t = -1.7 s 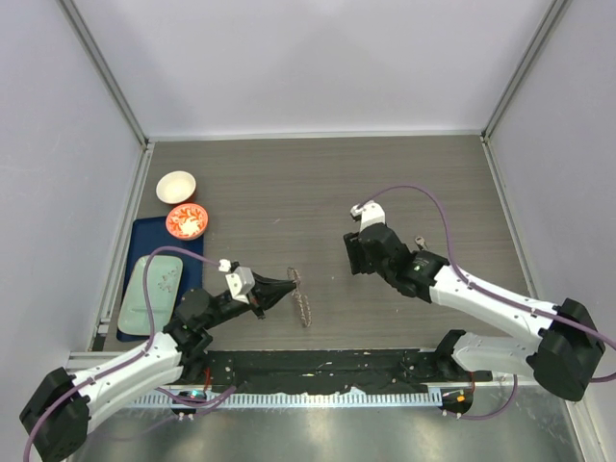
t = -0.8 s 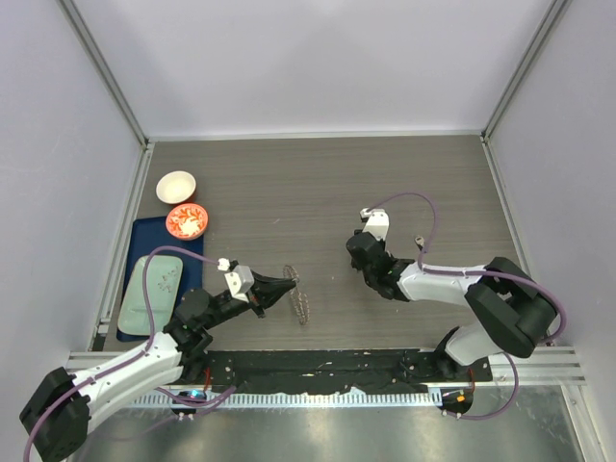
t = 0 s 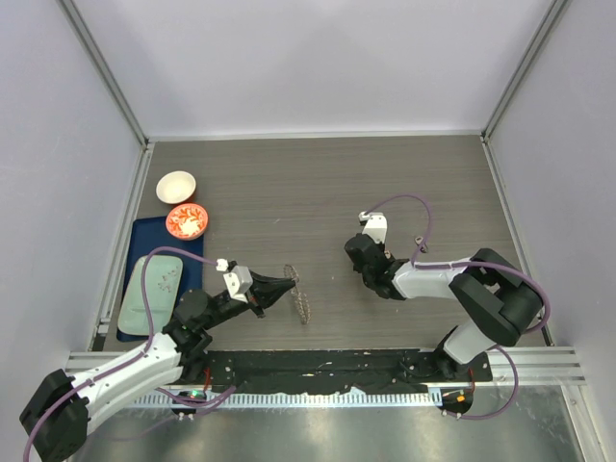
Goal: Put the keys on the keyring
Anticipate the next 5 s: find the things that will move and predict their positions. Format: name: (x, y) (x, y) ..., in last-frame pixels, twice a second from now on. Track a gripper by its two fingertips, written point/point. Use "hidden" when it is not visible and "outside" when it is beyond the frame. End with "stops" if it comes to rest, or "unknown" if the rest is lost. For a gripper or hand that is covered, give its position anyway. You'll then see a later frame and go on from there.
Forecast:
large wire keyring with small loops: (297, 295) (296, 295) (297, 300) (305, 303) (306, 304) (306, 307) stops
key with red tag: hidden (352, 247) (343, 255) (328, 271) (319, 291) (314, 298) (311, 301) stops
robot's left gripper: (294, 281)/(294, 281) (293, 280)/(293, 281) (293, 288)/(293, 288) (304, 292)/(305, 292) (303, 293)/(303, 293) (303, 296)/(303, 296) stops
robot's right gripper: (362, 253)/(366, 253) (363, 252)/(363, 252) (348, 245)/(348, 245) (330, 262)/(330, 262) (320, 290)/(320, 290) (316, 293)/(316, 293) (312, 294)/(312, 294) stops

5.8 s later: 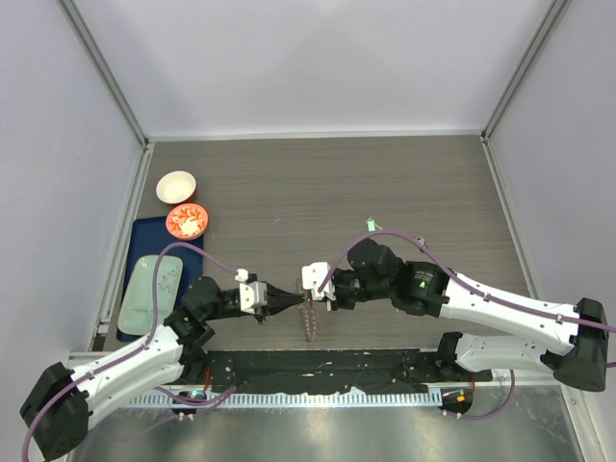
large wire keyring with small loops: (307, 310) (301, 303) (293, 294) (287, 289) stops
key with red tag: (310, 302) (315, 298) (321, 292) (331, 287) (334, 280) (323, 274) stops
robot's left gripper: (304, 299)/(304, 299) (304, 298)/(304, 298) (294, 284)/(294, 284) (284, 276)/(284, 276) stops
robot's right gripper: (311, 297)/(311, 297) (311, 298)/(311, 298) (322, 289)/(322, 289) (336, 282)/(336, 282) (339, 276)/(339, 276) (327, 268)/(327, 268) (326, 272)/(331, 264) (325, 266)/(332, 256) (334, 279)/(340, 272) (329, 265)/(334, 260) (329, 272)/(333, 267)

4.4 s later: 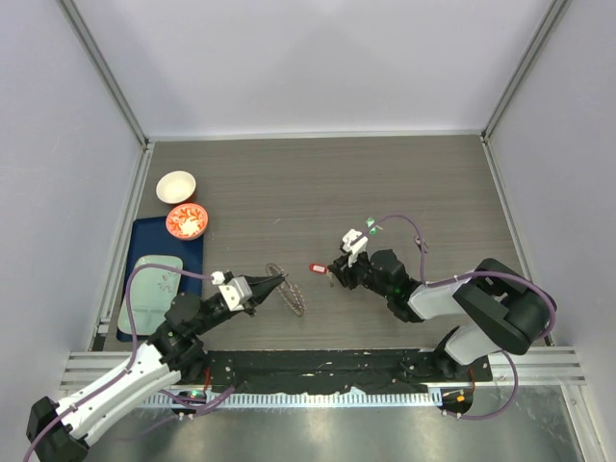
large wire keyring with small loops: (286, 290) (287, 290) (287, 290) (288, 290) (288, 291) (289, 292) (290, 295) (295, 303) (301, 309) (305, 312) (306, 312)
key with red tag: (322, 271) (322, 271) (322, 271) (322, 271) (322, 271) (324, 268) (327, 264) (326, 272) (320, 303) (319, 310) (318, 311)
robot's left gripper: (284, 277)/(284, 277) (284, 277)/(285, 278) (285, 278)/(285, 278) (285, 278)/(285, 278) (286, 279)/(286, 279) (286, 279)/(286, 279) (287, 281)/(287, 281) (294, 292)/(294, 292) (299, 300)/(299, 300) stops
robot's right gripper: (329, 266)/(334, 261) (328, 269)/(333, 265) (329, 273)/(332, 269) (329, 272)/(332, 268) (328, 270)/(330, 268) (329, 270)/(329, 270) (330, 254)/(330, 254) (327, 266)/(327, 266) (321, 293)/(321, 293) (317, 294)/(317, 294) (315, 295)/(315, 295)

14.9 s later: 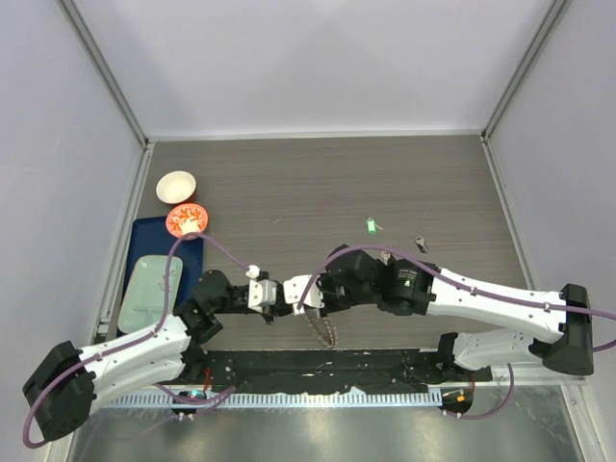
large wire keyring with small loops: (316, 320) (299, 302) (281, 287) (284, 295) (282, 296) (285, 297) stops
key with red tag: (317, 311) (327, 282) hidden (343, 290) (333, 280) stops
robot's left gripper: (315, 302)/(315, 302) (298, 290)/(298, 291) (280, 280)/(281, 280) (280, 281)/(280, 281) (281, 282)/(282, 282) (283, 284)/(283, 284) stops
robot's right gripper: (313, 293)/(313, 293) (330, 276)/(330, 276) (354, 286)/(354, 286) (344, 286)/(344, 286) (331, 280)/(331, 280) (325, 284)/(326, 277) (323, 273)/(326, 263) (337, 285)/(342, 277) (329, 277)/(334, 269) (330, 281)/(334, 275) (330, 282)/(333, 277)

